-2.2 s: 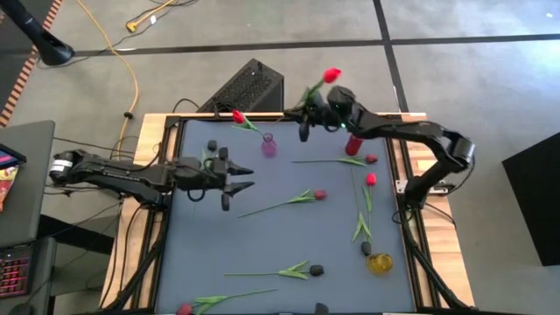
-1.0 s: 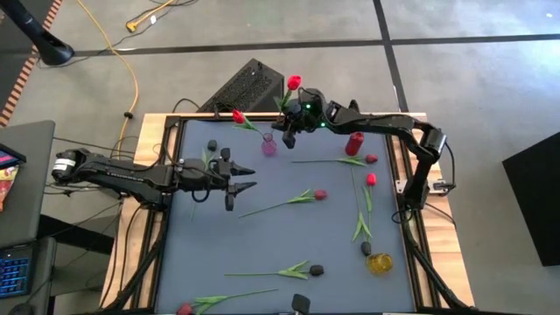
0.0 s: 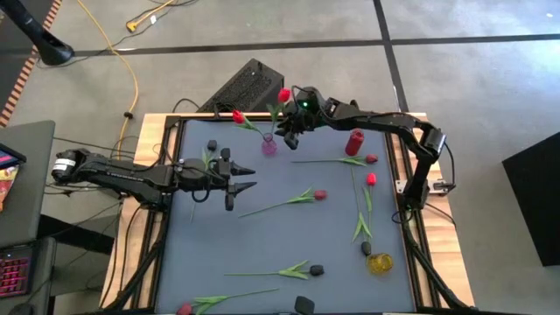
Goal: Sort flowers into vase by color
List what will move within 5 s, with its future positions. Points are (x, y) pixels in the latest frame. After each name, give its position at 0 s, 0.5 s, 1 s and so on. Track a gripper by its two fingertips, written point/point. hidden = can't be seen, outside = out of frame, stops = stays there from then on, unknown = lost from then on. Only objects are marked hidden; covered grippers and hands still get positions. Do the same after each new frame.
bright red tulip: (368, 199) (368, 199) (368, 199) (368, 199) (368, 199) (368, 199) (367, 199) (363, 199) (357, 185) (338, 160) (312, 134)
robot's left gripper: (255, 173)/(257, 183) (256, 178)/(256, 187) (255, 179)/(256, 188) (264, 187)/(264, 196) (291, 187)/(291, 196) (292, 186)/(290, 196) (291, 187)/(290, 196) (290, 189)/(289, 198) (290, 189)/(289, 198) (291, 191)/(290, 200) (275, 182)/(274, 192)
robot's right gripper: (275, 134)/(278, 127) (292, 147)/(295, 139) (313, 172)/(315, 164) (340, 199)/(342, 191) (361, 197)/(368, 192) (368, 202)/(376, 199) (368, 212)/(376, 209) (367, 216)/(372, 214) (368, 198)/(369, 197) (353, 172)/(353, 172) (316, 146)/(316, 145)

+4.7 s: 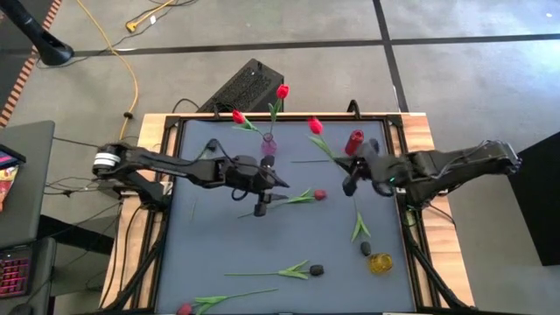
bright red tulip: (326, 148) (302, 125) (283, 111) (273, 110) (271, 111) (270, 116) (271, 125) (274, 131) (278, 129) stops
bright red tulip: (249, 126) (249, 126) (249, 126) (249, 126) (249, 126) (249, 126) (249, 126) (253, 129) (262, 132) stops
robot's left gripper: (289, 187)/(288, 197) (267, 178)/(266, 187) (261, 181)/(261, 190) (261, 181)/(261, 190) (261, 180)/(261, 188) (261, 180)/(261, 189) (260, 181)/(260, 190) (257, 185)/(257, 193) (257, 185)/(256, 193) (257, 185)/(256, 193) (271, 203)/(270, 211)
robot's right gripper: (335, 159)/(336, 158) (299, 135)/(299, 135) (277, 111)/(277, 110) (273, 111)/(273, 110) (271, 114)/(271, 113) (270, 116)/(271, 114) (270, 120)/(271, 116) (266, 142)/(267, 136) (276, 133)/(278, 126) (292, 139)/(295, 133) (327, 172)/(330, 165)

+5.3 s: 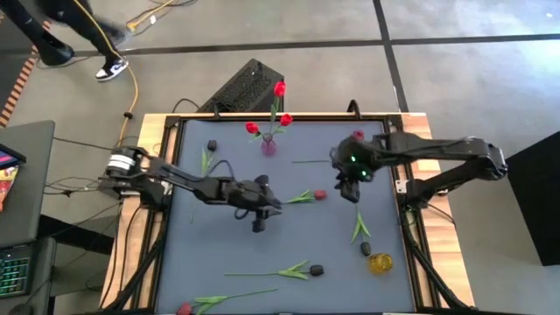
dark red tulip: (291, 202) (291, 202) (291, 201) (289, 195) (283, 184) (282, 177) (285, 169) (285, 169) (285, 166) (289, 160) (315, 137)
robot's left gripper: (281, 205)/(280, 213) (281, 201)/(281, 208) (281, 203)/(281, 203) (283, 197)/(283, 197) (275, 187)/(275, 187) (273, 180)/(273, 180) (283, 176)/(283, 176) (283, 175)/(283, 175) (283, 172)/(283, 172) (284, 172)/(285, 175) (273, 172)/(274, 178)
robot's right gripper: (335, 188)/(337, 179) (340, 199)/(342, 189) (339, 196)/(341, 187) (343, 193)/(345, 184) (342, 197)/(343, 187) (298, 189)/(298, 179) (282, 188)/(279, 178) (278, 186)/(276, 176) (276, 176)/(276, 173) (285, 169)/(285, 169) (324, 139)/(324, 138)

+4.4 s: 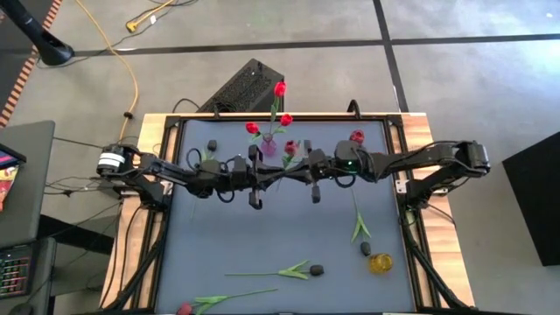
dark red tulip: (286, 163) (311, 140) (336, 118) (361, 95) (358, 105) (356, 114) stops
robot's left gripper: (284, 172)/(285, 174) (275, 171)/(276, 178) (271, 172)/(272, 178) (271, 172)/(272, 178) (270, 172)/(271, 178) (269, 174)/(270, 180) (281, 185)/(281, 192) (316, 177)/(318, 187) (323, 159)/(325, 168) (313, 158)/(316, 166) (315, 170)/(315, 170)
robot's right gripper: (282, 171)/(282, 171) (317, 145)/(318, 145) (353, 115)/(353, 115) (360, 110)/(360, 110) (359, 119)/(360, 118) (360, 125)/(362, 124) (366, 136)/(368, 134) (355, 165)/(356, 163) (352, 178)/(353, 175) stops

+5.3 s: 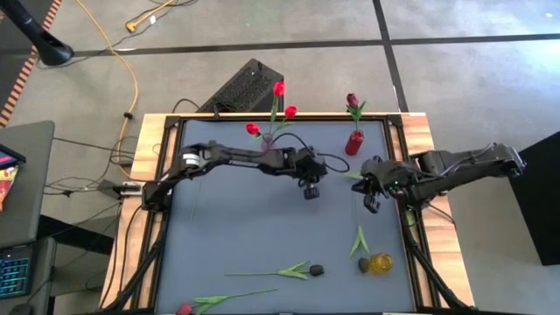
dark red tulip: (346, 174) (347, 165) (344, 155) (333, 158) (325, 173) (325, 173) (325, 172) (325, 172) (328, 169) (334, 160) (335, 164)
robot's left gripper: (322, 177)/(322, 177) (323, 164)/(323, 164) (321, 160)/(321, 160) (304, 151)/(304, 151) (297, 177)/(297, 178) (292, 178)/(294, 186) (280, 182)/(282, 189) (281, 186)/(281, 186) (286, 180)/(286, 180) (286, 170)/(286, 170) (276, 174)/(276, 174)
robot's right gripper: (352, 190)/(353, 187) (353, 199)/(354, 196) (348, 194)/(349, 192) (343, 197)/(344, 194) (336, 193)/(337, 190) (333, 196)/(334, 193) (333, 198)/(334, 195) (333, 199)/(334, 196) (337, 215)/(337, 213) (352, 227)/(352, 224) (336, 223)/(337, 221)

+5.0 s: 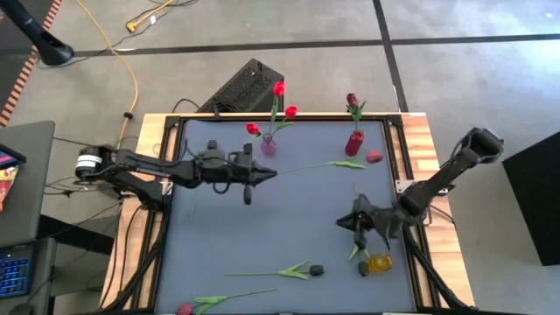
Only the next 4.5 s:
dark red tulip: (335, 164) (329, 171) (324, 179) (319, 186) (317, 189) (317, 189) (319, 190) (321, 185) (310, 181) (301, 180)
robot's left gripper: (276, 174)/(276, 174) (275, 186)/(275, 186) (276, 185)/(276, 185) (273, 186)/(274, 191) (280, 196)/(281, 204) (282, 199)/(283, 207) (281, 200)/(281, 208) (280, 200)/(281, 207) (281, 203)/(282, 208) (282, 207)/(281, 212)
robot's right gripper: (336, 223)/(337, 221) (316, 185)/(317, 182) (317, 198)/(317, 190) (320, 192)/(323, 186) (321, 200)/(320, 190) (313, 199)/(310, 190) (316, 197)/(313, 191) (317, 187)/(317, 187) (299, 189)/(299, 189) (292, 187)/(292, 187)

